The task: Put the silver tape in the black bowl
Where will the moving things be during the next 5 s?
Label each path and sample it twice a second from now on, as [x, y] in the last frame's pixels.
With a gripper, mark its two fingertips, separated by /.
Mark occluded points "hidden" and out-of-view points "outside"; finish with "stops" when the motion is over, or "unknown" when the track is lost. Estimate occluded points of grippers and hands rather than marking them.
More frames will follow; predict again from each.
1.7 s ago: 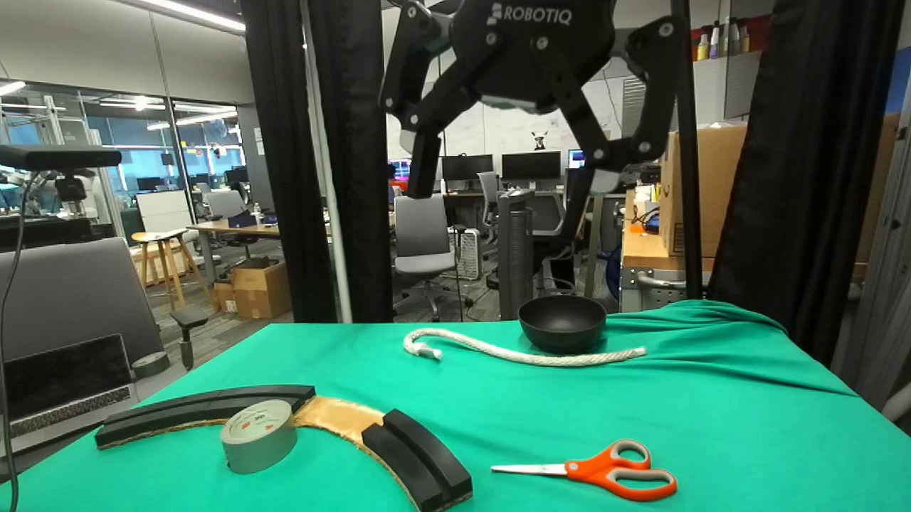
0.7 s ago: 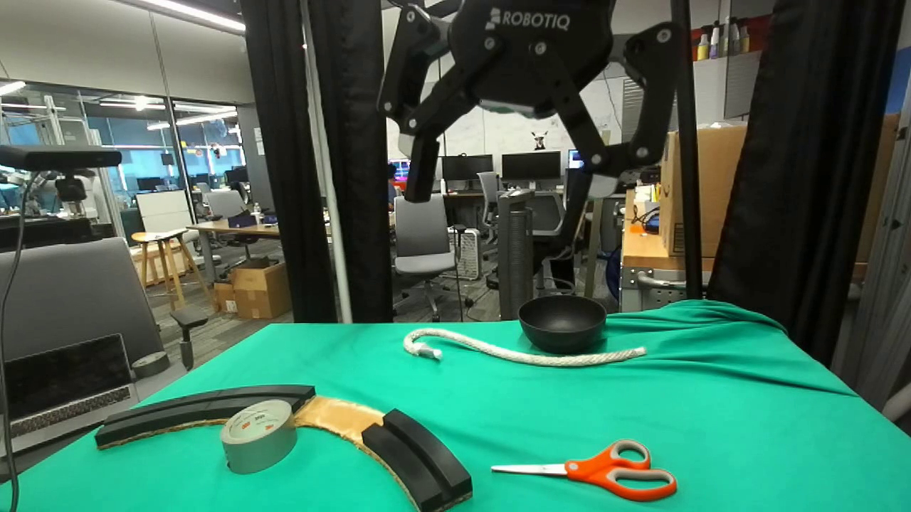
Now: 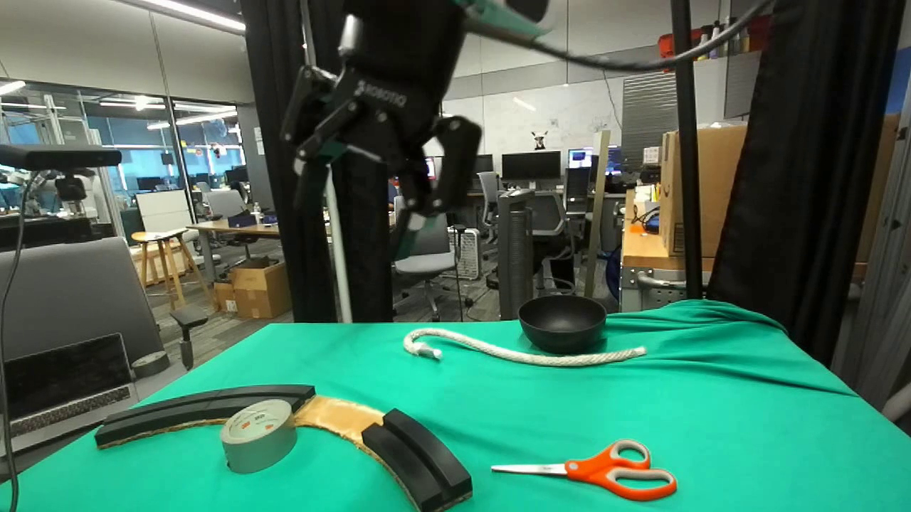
gripper: [400, 258]/[314, 216] [245, 298]/[195, 256] [212, 348]/[160, 317] [220, 349]/[179, 322] [211, 347]/[186, 319] [222, 361]/[202, 331] [244, 380]/[217, 353] [246, 415]/[215, 389] [247, 427]/[218, 400] [258, 431]/[231, 402] [284, 433]/[255, 404]

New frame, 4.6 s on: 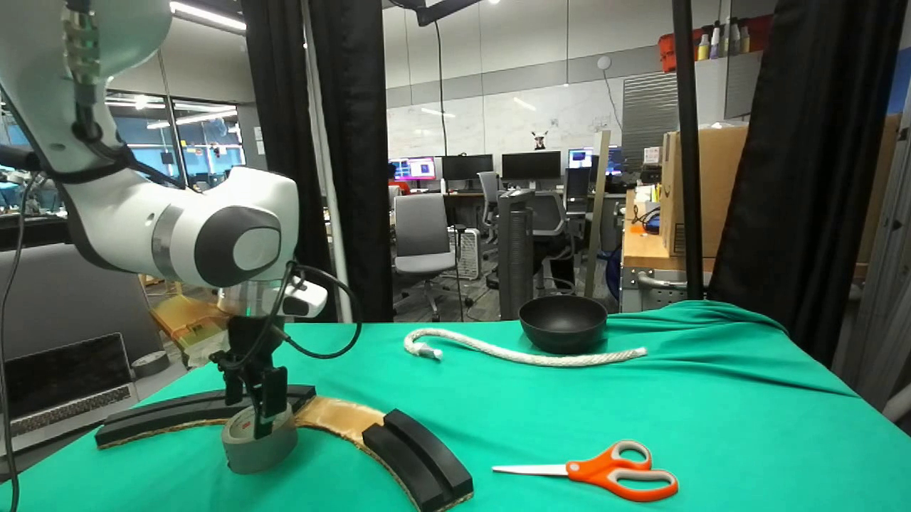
silver tape roll: [259, 437] [259, 437] [259, 437] [259, 437] [246, 441] [269, 386] [306, 310] [343, 234] [397, 197] [455, 186] [496, 196]
gripper: [262, 431]/[234, 403] [289, 434]/[260, 405] [287, 449]/[252, 419] [278, 463]/[248, 441] [267, 459]/[260, 454] [264, 440]/[258, 435] [271, 354]/[266, 349] [362, 256]/[356, 253] [416, 213]/[412, 210] [472, 200]/[467, 198] [519, 206]/[515, 204]

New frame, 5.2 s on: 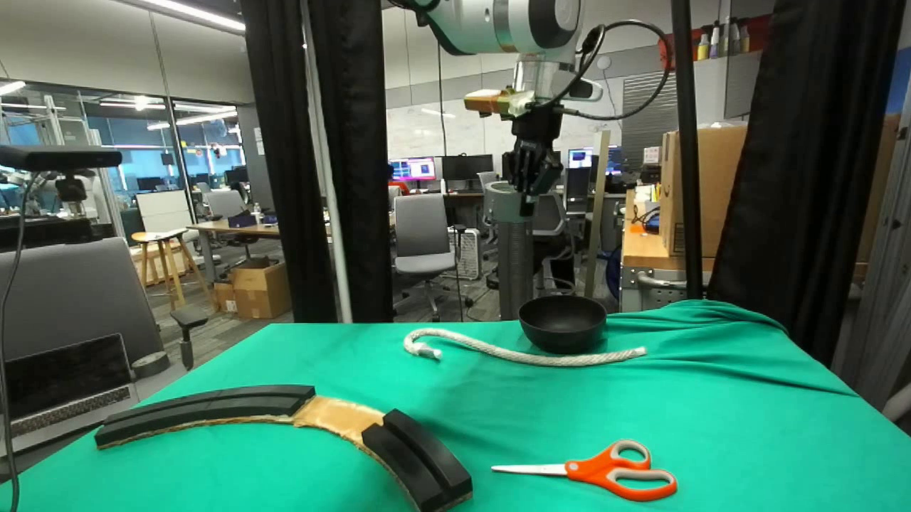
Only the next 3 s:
silver tape roll: [511, 202] [516, 235] [526, 254] [537, 269] [548, 276] [553, 286] [558, 326]
gripper: [528, 216]/[524, 214] [533, 252]/[529, 249] [534, 273]/[530, 270] [548, 290]/[544, 287] [563, 294]/[559, 291] [566, 302]/[560, 297] [574, 302]/[552, 287]

